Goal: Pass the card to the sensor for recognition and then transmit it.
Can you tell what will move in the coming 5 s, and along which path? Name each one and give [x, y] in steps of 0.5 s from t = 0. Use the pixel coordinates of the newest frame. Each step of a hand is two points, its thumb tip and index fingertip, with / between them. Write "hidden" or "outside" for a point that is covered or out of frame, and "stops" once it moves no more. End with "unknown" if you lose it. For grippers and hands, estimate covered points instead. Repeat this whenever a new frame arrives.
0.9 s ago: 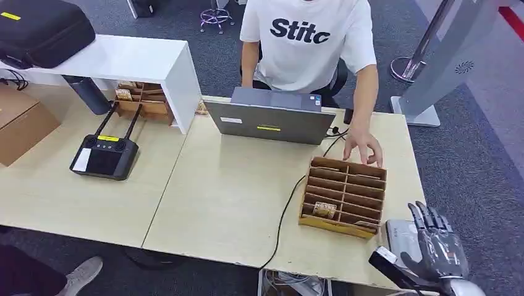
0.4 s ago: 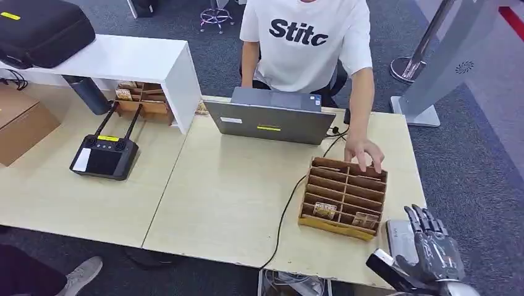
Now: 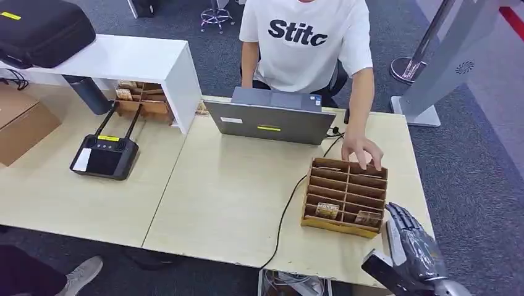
wooden compartment organizer: [345, 197] [345, 197] [344, 196] [344, 195] [344, 195] [344, 195] [344, 195] [344, 195] [344, 195] [348, 204] [351, 211]
tan printed card: [368, 219] [368, 219] [366, 223] [365, 224] [365, 224] [365, 224] [365, 224] [365, 224] [365, 224] [370, 236] [375, 244]
robot hand: [386, 258]/[386, 205] [382, 258]/[377, 201] [381, 256]/[377, 200] [379, 255]/[378, 199] [369, 243]/[381, 190] [360, 240]/[373, 189] [354, 243]/[367, 193] [352, 245]/[366, 196] [353, 247]/[368, 200] [360, 241]/[364, 215] [365, 235]/[362, 226]
human hand on the right: [345, 161]/[364, 169] [386, 204]/[386, 235] [372, 215]/[376, 236] [398, 118]/[392, 135] [337, 91]/[337, 100] [323, 93]/[326, 101] [324, 95]/[327, 103] stops

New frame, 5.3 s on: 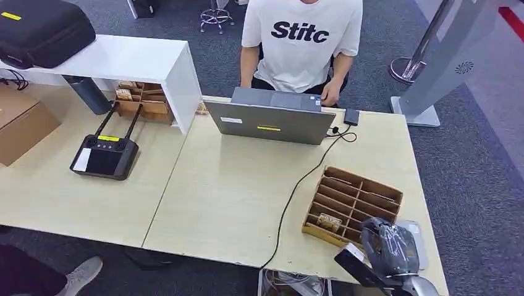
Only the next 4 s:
tan printed card: [375, 244] [376, 243] [393, 226] [412, 199] [418, 183] hidden hidden hidden hidden
robot hand: [365, 233]/[363, 224] [370, 227]/[366, 219] [393, 205]/[386, 198] [419, 176]/[411, 167] [400, 120]/[392, 114] [350, 62]/[343, 59] [339, 68]/[333, 65] [337, 79]/[333, 66] [338, 83]/[356, 46]
human hand on the left: [254, 103]/[248, 112] [254, 103]/[248, 112] [254, 103]/[248, 112] [253, 103]/[247, 112] [253, 103]/[247, 112] [253, 103]/[247, 112] [253, 103]/[247, 112] [253, 102]/[247, 111] [277, 94]/[273, 103]
human hand on the right: [322, 97]/[324, 105] [321, 98]/[324, 105] [321, 98]/[323, 105] [327, 80]/[325, 89] [339, 61]/[330, 69] [339, 70]/[332, 77] [334, 76]/[327, 83] [332, 82]/[325, 90] [325, 74]/[323, 86]

